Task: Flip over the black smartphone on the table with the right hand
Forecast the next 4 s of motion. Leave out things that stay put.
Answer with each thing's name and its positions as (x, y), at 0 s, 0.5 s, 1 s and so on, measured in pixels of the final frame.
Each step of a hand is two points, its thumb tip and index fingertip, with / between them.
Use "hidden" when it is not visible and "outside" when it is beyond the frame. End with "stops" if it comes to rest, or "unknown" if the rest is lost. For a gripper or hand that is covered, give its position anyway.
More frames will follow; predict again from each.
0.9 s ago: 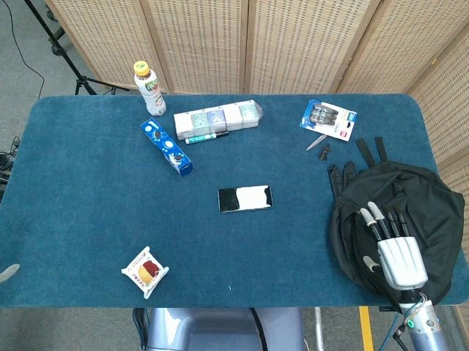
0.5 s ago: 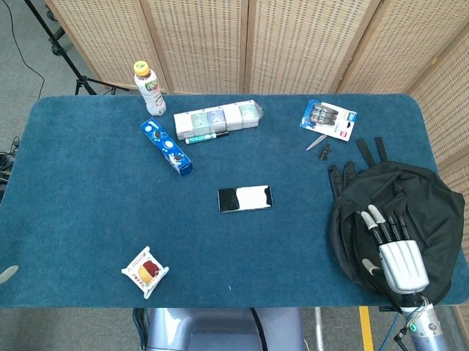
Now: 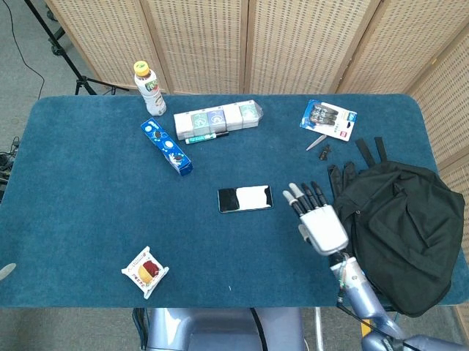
black smartphone with light blue back: (245, 199) (245, 199) (245, 199) (244, 198) (241, 197) (243, 189) (248, 178) (247, 171) (245, 167)
right robot hand: (300, 226)/(284, 192) (251, 211)/(240, 192) (244, 205)/(236, 184) (245, 205)/(236, 184) (243, 203)/(235, 187) (245, 193)/(239, 181) (251, 176)/(245, 157) (254, 164)/(250, 138) (254, 159)/(250, 131)

